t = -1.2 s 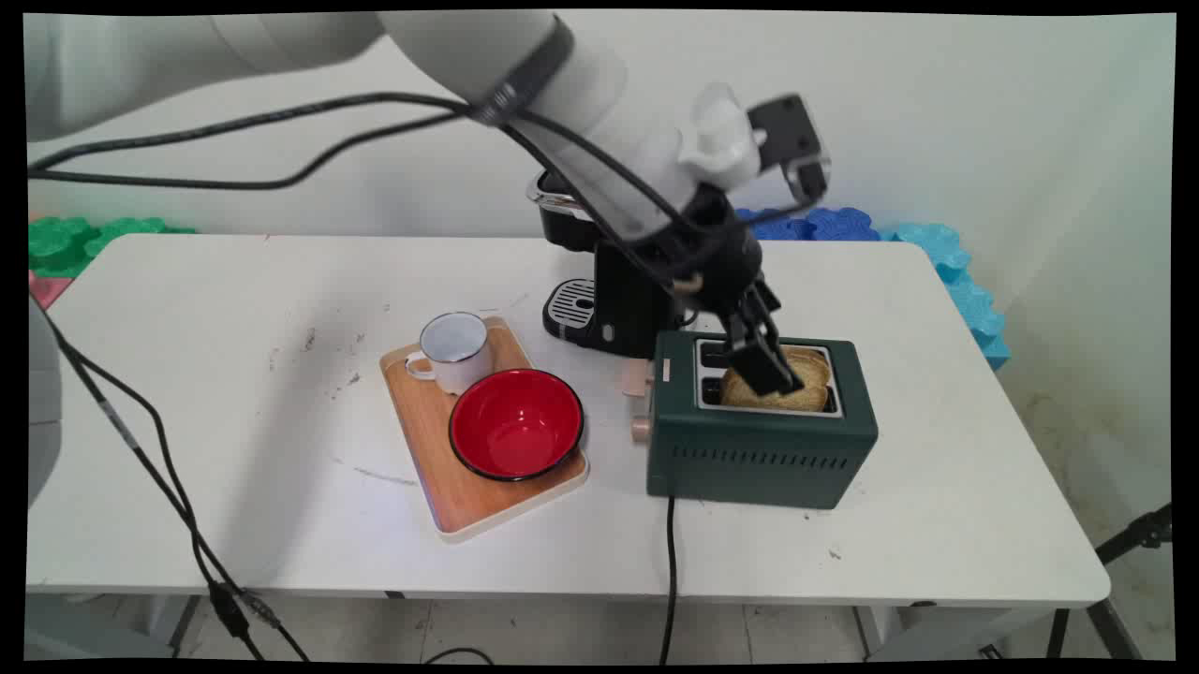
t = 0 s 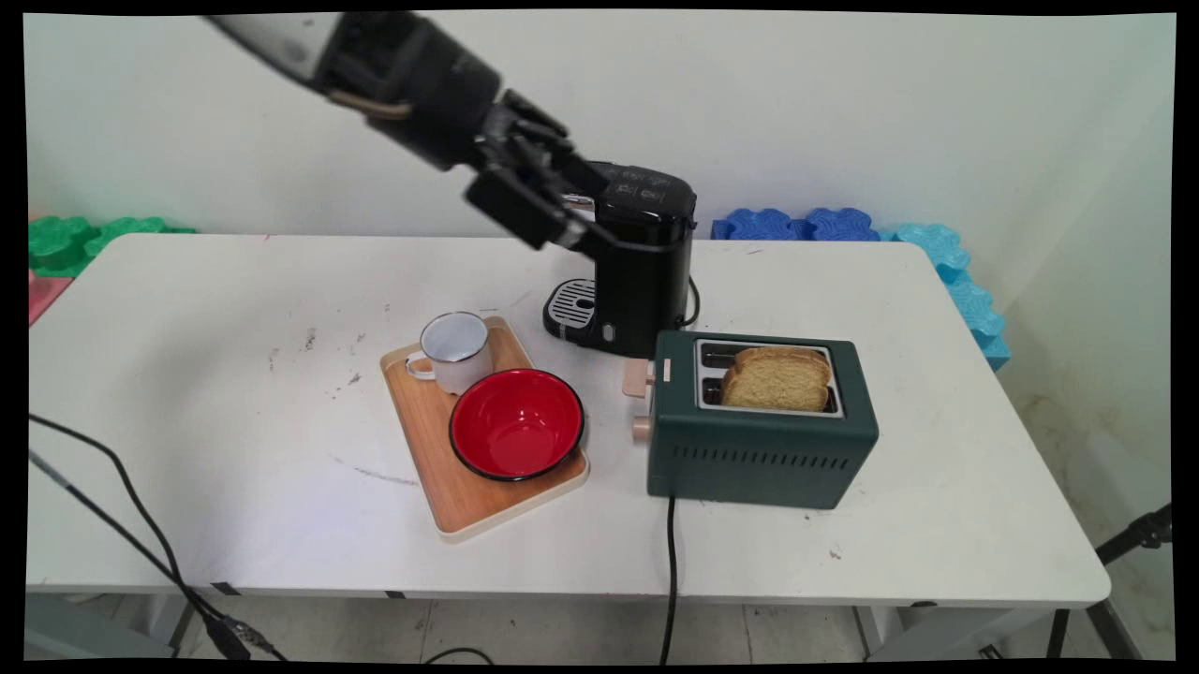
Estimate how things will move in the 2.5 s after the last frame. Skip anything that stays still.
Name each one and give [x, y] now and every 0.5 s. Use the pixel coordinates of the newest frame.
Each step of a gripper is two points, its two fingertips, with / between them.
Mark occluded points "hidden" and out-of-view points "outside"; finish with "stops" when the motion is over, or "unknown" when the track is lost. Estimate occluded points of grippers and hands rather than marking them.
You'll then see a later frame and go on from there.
robot gripper: [611, 253]/[607, 187] [553, 289]/[590, 245] [582, 328]/[589, 297] [604, 357]/[612, 342] [622, 374]/[629, 365] [633, 384]/[641, 374]

